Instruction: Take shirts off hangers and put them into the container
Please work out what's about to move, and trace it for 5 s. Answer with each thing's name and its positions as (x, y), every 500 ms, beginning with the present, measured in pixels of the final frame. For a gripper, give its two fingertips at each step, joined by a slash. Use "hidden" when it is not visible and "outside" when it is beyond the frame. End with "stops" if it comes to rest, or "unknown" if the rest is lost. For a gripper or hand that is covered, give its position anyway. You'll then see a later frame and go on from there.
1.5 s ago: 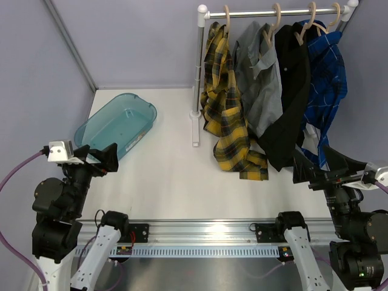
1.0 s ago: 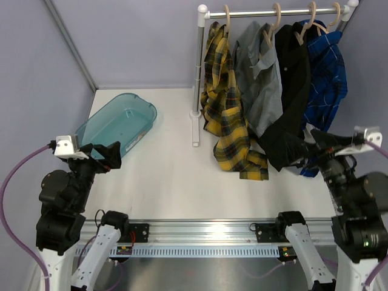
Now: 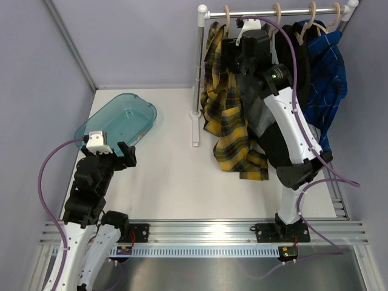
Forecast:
yellow plaid shirt: (229, 110) (232, 112) (236, 114) (233, 122) (221, 137) (223, 142) (223, 144) (223, 144) (223, 144) (221, 142) (219, 139)
beige clothes hanger: (226, 50) (231, 62) (237, 74) (226, 90) (194, 110) (191, 115) (190, 118) (190, 118) (190, 116) (190, 113) (189, 110)
robot's left gripper: (111, 148)/(134, 146) (111, 149)/(134, 147) (112, 149)/(135, 147) (124, 135)/(146, 137) (154, 108)/(173, 119) (184, 114)/(208, 125) (178, 105)/(201, 112) (186, 97)/(204, 101) (197, 98)/(202, 99) (192, 90)/(197, 91) (195, 81)/(200, 81)
robot's right gripper: (221, 61)/(241, 59) (230, 63)/(231, 63) (247, 67)/(248, 67) (249, 114)/(250, 113) (204, 135)/(205, 134) (199, 138)/(200, 138) (201, 139)/(202, 138) (200, 139)/(201, 139) (200, 140)/(201, 139) (208, 138)/(226, 126) (202, 144)/(217, 135)

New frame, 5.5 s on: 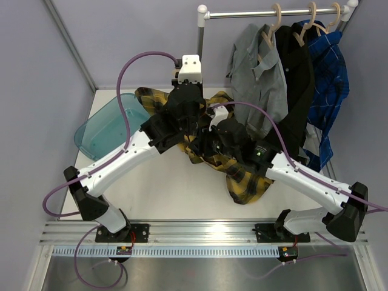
yellow plaid shirt: (216, 138) (215, 139) (218, 140) (220, 142) (221, 147) (222, 150) (223, 150) (223, 150) (222, 149) (220, 148) (219, 147)
beige clothes hanger: (184, 110) (176, 117) (171, 124) (168, 128) (173, 132) (183, 131) (188, 130) (187, 131) (184, 131) (186, 136) (188, 140)
robot's left gripper: (188, 80)/(193, 80) (174, 89)/(179, 89) (163, 96)/(168, 96) (153, 93)/(155, 93) (164, 96)/(166, 96) (180, 95)/(182, 95) (180, 93)/(182, 93) (177, 95)/(179, 95) (171, 96)/(173, 95) (156, 104)/(181, 97) (148, 106)/(173, 107)
robot's right gripper: (190, 145)/(199, 143) (213, 138)/(213, 138) (240, 135)/(240, 135) (242, 142)/(242, 142) (222, 153)/(239, 148) (202, 147)/(218, 139) (184, 150)/(198, 146) (178, 152)/(188, 150) (182, 154)/(184, 154) (186, 159)/(188, 159) (196, 166)/(198, 166)

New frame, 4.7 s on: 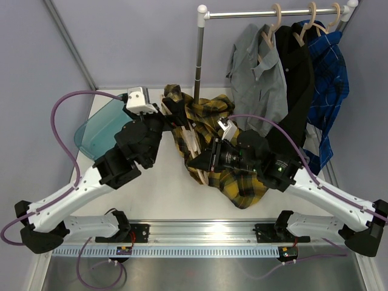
yellow plaid shirt: (219, 147) (219, 147) (218, 147) (218, 147) (219, 147) (217, 142) (214, 142) (209, 142) (208, 144) stops
beige clothes hanger: (187, 139) (189, 141) (191, 143) (191, 143) (192, 142) (199, 143) (210, 141) (226, 123) (228, 91) (228, 58) (226, 46)
robot's left gripper: (156, 104)/(182, 100) (129, 111)/(154, 116) (160, 131)/(180, 143) (166, 123)/(184, 131) (175, 125)/(176, 125) (166, 115)/(166, 115) (162, 103)/(162, 103) (158, 128)/(158, 128) (143, 146)/(163, 147) (137, 155)/(159, 158) (135, 154)/(157, 157)
robot's right gripper: (190, 163)/(192, 163) (197, 167)/(199, 167) (196, 168)/(198, 168) (196, 168)/(197, 168) (197, 168)/(199, 168) (206, 171)/(208, 171) (221, 184)/(222, 183) (234, 164)/(235, 164) (222, 125)/(224, 125) (227, 84)/(228, 86) (221, 73)/(222, 74)

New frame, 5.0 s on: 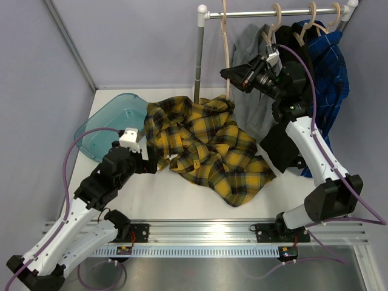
yellow plaid shirt: (207, 146) (207, 146) (207, 146) (207, 146) (207, 146) (205, 148) (198, 156) (158, 145) (143, 141) (137, 141) (140, 142)
beige clothes hanger: (226, 46) (226, 53) (221, 55) (223, 55) (225, 55) (222, 55) stops
robot's left gripper: (135, 154)/(157, 157) (136, 154)/(158, 157) (138, 155)/(160, 158) (166, 141)/(187, 145) (178, 151)/(197, 153) (190, 154)/(190, 154) (174, 150)/(175, 150) (122, 102)/(122, 101) (95, 85)/(96, 84) (98, 122)/(98, 122) (109, 131)/(121, 126)
robot's right gripper: (222, 72)/(222, 74) (221, 78)/(222, 80) (225, 83)/(234, 92) (257, 123)/(274, 121) (258, 151)/(276, 149) (257, 155)/(275, 153) (258, 157)/(276, 155) (260, 156)/(278, 153) (259, 155)/(277, 152) (255, 159)/(273, 155) (252, 159)/(269, 156)

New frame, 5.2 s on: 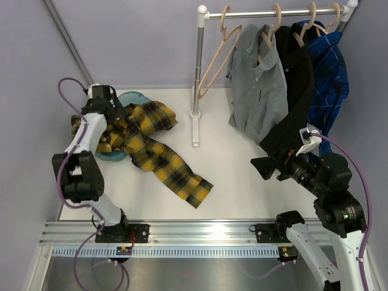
yellow plaid shirt: (142, 142) (144, 143) (144, 143) (144, 143) (144, 142) (144, 142) (140, 141) (139, 140) (138, 138) (131, 129) (128, 123)
robot's left gripper: (101, 125)/(119, 115) (74, 124)/(92, 112) (73, 135)/(90, 125) (86, 133)/(86, 133) (120, 117)/(120, 117) (118, 134)/(131, 128) (134, 123)/(155, 117) (168, 164)/(188, 166) (179, 164)/(180, 164) (143, 127)/(143, 127) (98, 104)/(98, 104)
robot's right gripper: (252, 159)/(269, 156) (249, 163)/(264, 156) (247, 167)/(261, 159) (247, 169)/(261, 160) (247, 169)/(261, 161) (247, 169)/(261, 160) (250, 170)/(265, 161) (254, 177)/(269, 167) (256, 181)/(272, 172) (256, 179)/(272, 170) (254, 176)/(271, 167)

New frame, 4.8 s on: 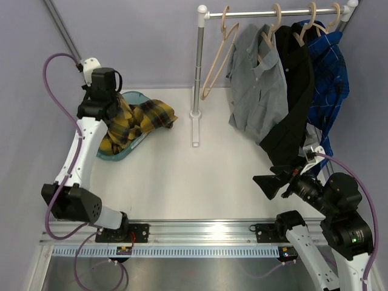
yellow plaid shirt: (129, 121) (127, 124) (129, 124) (130, 124) (129, 125) (128, 125) (127, 125) stops
robot's left gripper: (100, 96)/(100, 96) (114, 128)/(114, 128) (117, 132)/(120, 131) (108, 133)/(127, 126) (121, 109)/(142, 104) (153, 110)/(173, 111) (157, 110)/(176, 112) (160, 113)/(170, 115) (134, 104)/(135, 104) (117, 129)/(120, 129) (116, 132)/(130, 131)

